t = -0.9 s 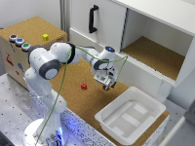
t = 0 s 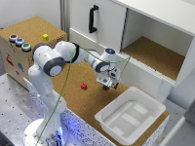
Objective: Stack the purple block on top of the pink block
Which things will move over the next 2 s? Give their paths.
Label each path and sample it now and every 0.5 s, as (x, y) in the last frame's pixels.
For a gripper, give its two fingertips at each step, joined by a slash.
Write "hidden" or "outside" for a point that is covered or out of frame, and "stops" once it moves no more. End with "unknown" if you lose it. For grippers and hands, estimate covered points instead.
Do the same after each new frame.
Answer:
purple block: (106, 88) (106, 88) (107, 88) (104, 86) (97, 81)
gripper: (112, 85)/(103, 81) (114, 86)/(105, 81) (112, 86)/(107, 83) (109, 83)/(105, 81) (102, 78)/(98, 76)

